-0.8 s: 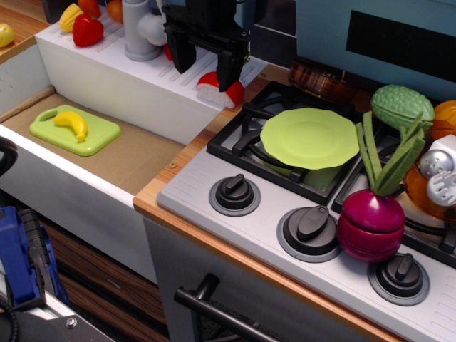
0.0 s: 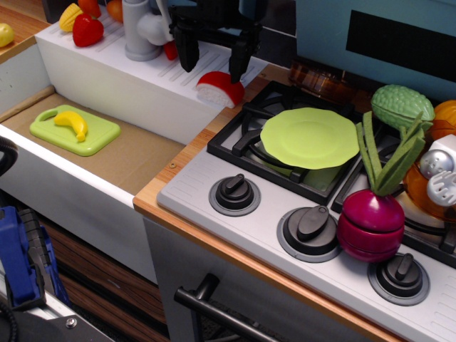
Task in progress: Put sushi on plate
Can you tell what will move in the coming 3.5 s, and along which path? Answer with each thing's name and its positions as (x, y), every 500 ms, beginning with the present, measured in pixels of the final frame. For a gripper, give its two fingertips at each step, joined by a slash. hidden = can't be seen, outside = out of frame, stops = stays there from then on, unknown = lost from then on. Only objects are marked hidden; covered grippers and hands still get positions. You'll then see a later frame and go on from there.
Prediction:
red and white toy sushi: (220, 89) (220, 89) (219, 89) (217, 89) (213, 85) (221, 80) (259, 86) (299, 94)
black robot gripper: (188, 71)/(234, 81) (191, 69)/(238, 73) (193, 78)/(241, 78) (196, 100)/(243, 98) (198, 105)/(232, 102) (204, 98)/(238, 97) (238, 105)/(276, 105) (274, 112)/(316, 113)

